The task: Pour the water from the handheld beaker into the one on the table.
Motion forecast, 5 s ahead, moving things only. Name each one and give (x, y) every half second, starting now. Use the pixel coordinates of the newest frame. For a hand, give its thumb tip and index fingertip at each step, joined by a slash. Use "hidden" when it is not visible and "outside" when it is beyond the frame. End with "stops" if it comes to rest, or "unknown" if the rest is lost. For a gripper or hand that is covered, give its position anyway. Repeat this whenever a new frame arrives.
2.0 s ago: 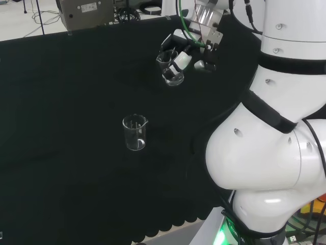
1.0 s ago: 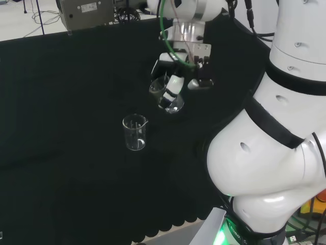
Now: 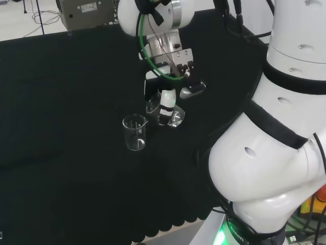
clear glass beaker: (165, 110) (162, 113) (160, 113) (159, 112) (159, 112) (158, 111) (157, 111) (154, 111) stops
white and black robot hand: (163, 122)/(153, 100) (160, 126)/(151, 103) (158, 126)/(148, 104) (157, 126)/(148, 104) (156, 125)/(147, 103) (155, 125)/(146, 103) (154, 125)/(146, 103) (151, 125)/(144, 104) (151, 124)/(143, 103) stops

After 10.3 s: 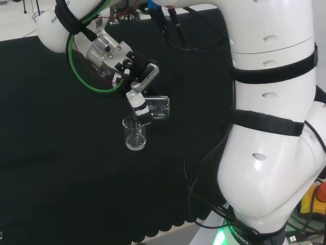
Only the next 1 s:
clear glass beaker: (151, 108) (151, 104) (152, 99)
white and black robot hand: (147, 122)/(142, 101) (147, 119)/(141, 97) (149, 113)/(141, 91)

